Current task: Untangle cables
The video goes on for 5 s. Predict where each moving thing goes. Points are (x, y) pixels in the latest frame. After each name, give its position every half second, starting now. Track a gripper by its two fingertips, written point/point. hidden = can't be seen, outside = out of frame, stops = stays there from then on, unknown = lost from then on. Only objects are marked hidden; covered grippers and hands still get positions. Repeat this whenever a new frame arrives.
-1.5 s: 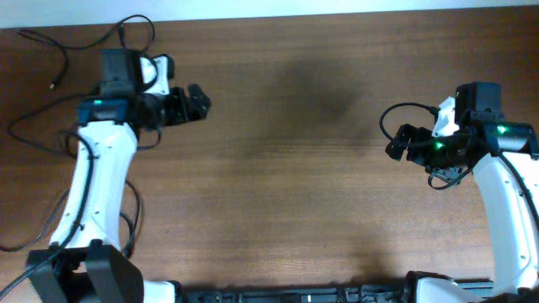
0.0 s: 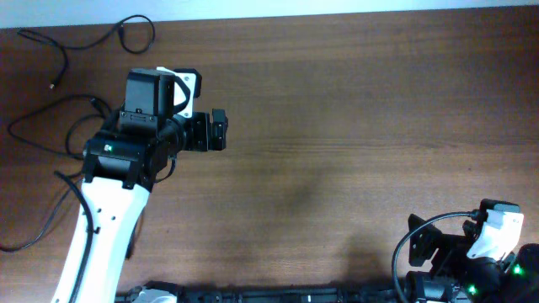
robot's left gripper: (181, 121)/(226, 122) (181, 121)/(226, 122) (181, 121)/(226, 122) (181, 121)/(226, 122) (181, 121)/(226, 122) (181, 121)/(226, 122) (180, 130)/(225, 131) (153, 207)/(198, 205) (141, 178)/(187, 176) (138, 171)/(185, 169) (139, 177)/(184, 174)
robot's right gripper: (411, 217)/(462, 224) (389, 183)/(437, 175) (378, 166)/(422, 158) (379, 168)/(423, 161) (385, 166)/(430, 163) stops

